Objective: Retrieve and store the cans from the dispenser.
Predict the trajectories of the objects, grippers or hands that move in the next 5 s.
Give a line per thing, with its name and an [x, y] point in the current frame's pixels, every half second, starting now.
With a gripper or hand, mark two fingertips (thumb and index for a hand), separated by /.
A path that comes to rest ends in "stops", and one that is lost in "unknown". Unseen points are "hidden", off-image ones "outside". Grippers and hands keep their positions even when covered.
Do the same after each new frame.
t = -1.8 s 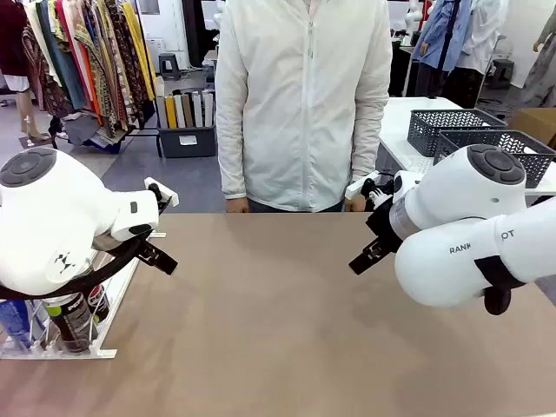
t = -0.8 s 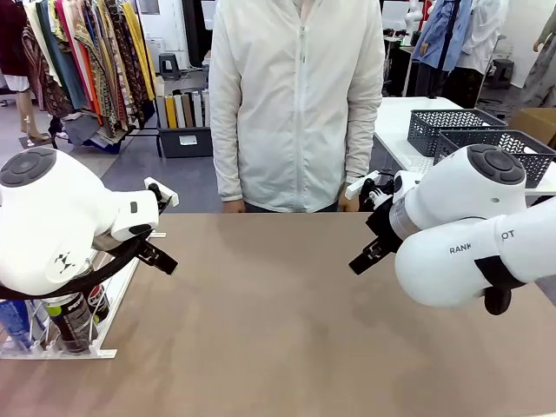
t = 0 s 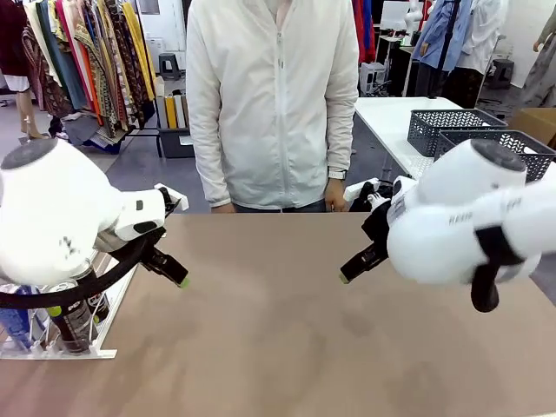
dark gray plastic basket: [493, 160] [493, 160] [493, 160] [493, 160] [481, 190] [459, 231] [429, 262] stops
hand on the left: [236, 225]/[229, 235] [260, 227]/[253, 236] [387, 206]/[382, 217] [457, 157]/[467, 172] [435, 158]/[443, 177] [390, 176]/[392, 198] [336, 194]/[334, 211] [270, 206]/[268, 214] [233, 229]/[226, 238] [232, 229]/[225, 239] outside
hand on the right: [328, 209]/[335, 216] [352, 205]/[361, 210] [404, 162]/[415, 163] [431, 138]/[443, 135] [443, 148]/[456, 147] [446, 172]/[458, 175] [414, 199]/[426, 201] [368, 202]/[379, 206] [341, 215]/[348, 223] stops
robot's left gripper: [182, 281]/[154, 263] [129, 193]/[103, 208] outside outside outside outside outside outside [15, 281]/outside [22, 307]/outside [24, 302]/outside
robot's right gripper: [375, 261]/[346, 277] [425, 221]/[401, 202] outside outside outside stops

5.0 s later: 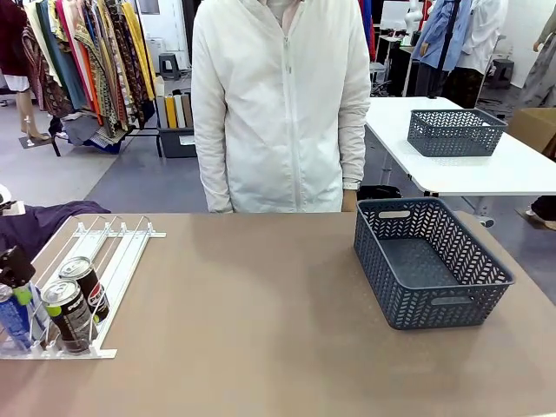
blue Pocari Sweat can: [12, 316] [12, 316] [11, 315] [8, 303] [1, 271] [1, 252] [14, 238] [93, 251] [209, 287] [279, 308] [280, 305]
blue Pocari Sweat can: [23, 295] [23, 295] [23, 295] [18, 304] [10, 321] stops
hand on the left: outside outside outside [252, 225]/[245, 235] [278, 222]/[271, 232] [276, 222]/[270, 232] [264, 225]/[257, 235] outside outside outside outside
hand on the right: [342, 214]/[349, 222] [345, 208]/[351, 215] [346, 208]/[352, 216] [352, 209]/[359, 217] [367, 211]/[374, 219] [370, 213]/[376, 221] [361, 216]/[367, 224] stops
robot's left gripper: [24, 302]/outside [25, 302]/outside [22, 307]/outside [18, 299]/outside outside outside outside [133, 229]/[107, 229] [292, 307]/[267, 294] [291, 312]/[269, 296] [294, 309]/[272, 294]

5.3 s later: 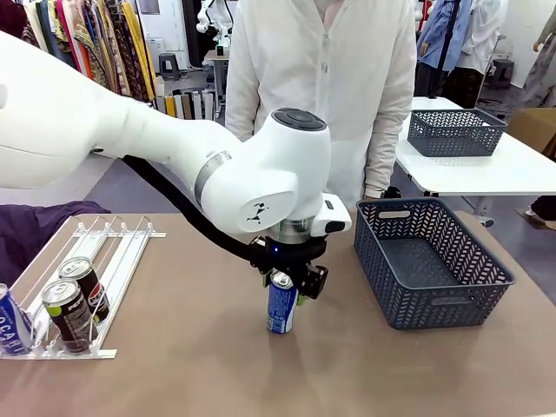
blue Pocari Sweat can: [281, 302] [280, 301] [280, 301] [281, 301] [327, 279] [403, 242] [419, 234] stops
hand on the left: outside outside [275, 195]/[276, 212] [291, 250]/[280, 263] [349, 262]/[334, 274] [426, 220]/[420, 235] [362, 206]/[358, 218] [263, 199]/[260, 206] [244, 213]/[239, 221] [225, 227]/[218, 236] [219, 227]/[212, 237]
hand on the right: [362, 217]/[368, 225] [362, 217]/[368, 225] [360, 216]/[366, 223] [361, 210]/[367, 219] outside outside outside [346, 211]/[353, 220] [337, 212]/[344, 221] [328, 213]/[336, 222] [331, 212]/[338, 221]
robot's left gripper: [299, 303]/[270, 285] [300, 268]/[258, 252] [181, 220]/[146, 219] [7, 178]/outside outside outside outside outside outside outside [2, 277]/outside

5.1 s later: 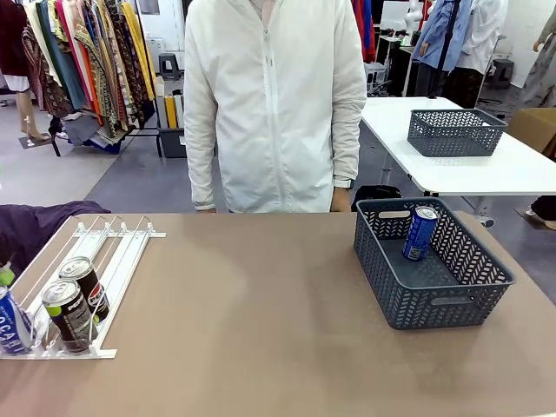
blue Pocari Sweat can: [10, 321] [10, 321] [10, 321] [10, 322] hidden hidden hidden [0, 273] [79, 286] [211, 307] [267, 321]
hand on the left: [218, 228]/[211, 237] [235, 228]/[228, 238] [248, 228]/[242, 238] [262, 227]/[255, 237] [266, 226]/[259, 236] [267, 226]/[260, 236] [268, 227]/[261, 237] outside outside outside outside
hand on the right: [331, 212]/[339, 221] [331, 211]/[339, 220] [342, 212]/[349, 221] [357, 213]/[364, 221] [363, 215]/[369, 223] stops
robot's left gripper: [6, 282]/outside [15, 309]/outside [19, 314]/outside [11, 319]/outside [6, 312]/outside outside outside outside [77, 229]/[47, 227] [245, 285]/[222, 273] [280, 340]/[258, 322]

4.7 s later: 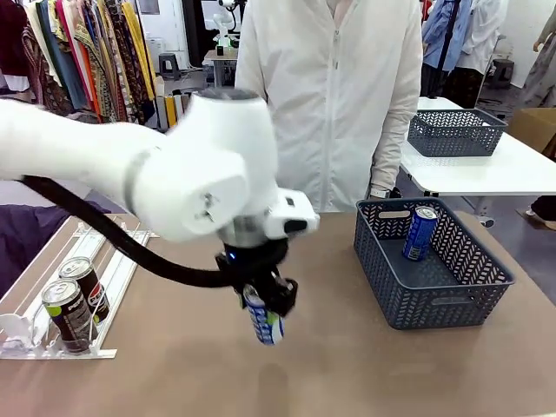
blue Pocari Sweat can: [263, 315] [270, 325] [274, 330] [275, 328] [275, 328] [275, 328] [293, 283] [358, 240] [393, 237] stops
hand on the left: outside outside outside outside [289, 214]/[288, 230] [290, 287]/[288, 305] [305, 256]/[294, 270] [375, 217]/[365, 229] [397, 211]/[389, 223] [315, 191]/[312, 200] [249, 223]/[242, 232]
hand on the right: [366, 217]/[372, 225] [365, 216]/[371, 224] [365, 215]/[371, 223] [365, 215]/[371, 223] [361, 215]/[367, 223] [357, 208]/[362, 216] [358, 207]/[363, 216] outside outside [356, 212]/[362, 221] [336, 214]/[343, 223]
robot's left gripper: [271, 317]/[248, 302] [281, 340]/[259, 322] [289, 334]/[257, 310] [289, 305]/[249, 281] [142, 242]/[110, 239] outside outside outside outside [52, 255]/[1, 251] [69, 259]/[18, 255]

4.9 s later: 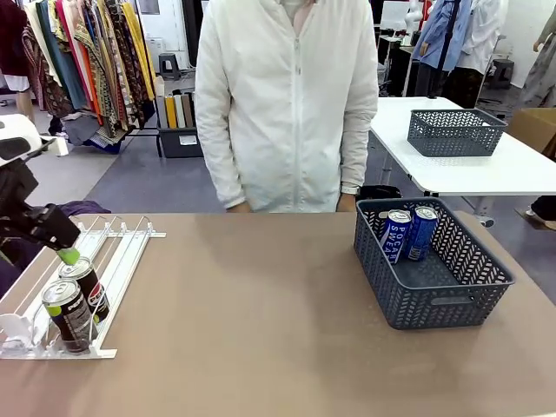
dark gray plastic basket: [430, 263] [430, 263] [430, 263] [430, 263] [430, 263] [433, 260] [489, 210] [499, 186] [495, 172] [492, 158] [492, 158]
blue Pocari Sweat can: [420, 233] [420, 233] [420, 233] [420, 233] [420, 233] [421, 231] [460, 189] [468, 170] [465, 158] [462, 147] [462, 147]
blue Pocari Sweat can: [394, 236] [394, 236] [394, 236] [394, 236] [394, 236] [396, 234] [452, 198] [470, 178] [473, 164] [477, 150] [477, 150]
black and lime soda can: [70, 316] [70, 316] [70, 316] [70, 316] [70, 316] [70, 316] [47, 298] [35, 276] [28, 255] [21, 233] [176, 281]
black Pepsi can: [85, 291] [85, 291] [85, 291] [85, 291] [85, 291] [85, 291] [84, 296] [79, 303] [74, 309] [69, 316] [69, 316]
hand on the left: [253, 222]/[246, 231] [233, 227]/[226, 237] [248, 218]/[242, 228] [282, 203]/[279, 216] [352, 190]/[352, 219] [366, 201]/[366, 232] [444, 189]/[440, 205] [415, 197]/[409, 209] [354, 212]/[348, 223] [294, 228]/[287, 237] outside
hand on the right: [337, 215]/[344, 223] [333, 214]/[340, 223] [338, 211]/[346, 217] [356, 205]/[366, 208] [416, 192]/[436, 202] [428, 199]/[447, 205] [450, 165]/[465, 164] [426, 172]/[439, 171] [390, 190]/[401, 192] [354, 209]/[362, 214] outside
robot's left gripper: [72, 261]/[21, 257] [76, 266]/[23, 264] [86, 285]/[34, 286] [90, 304]/[38, 306] [91, 303]/[43, 306] [85, 306]/[51, 308] [71, 291]/[35, 293] outside outside [8, 216]/outside [254, 287]/[223, 276]

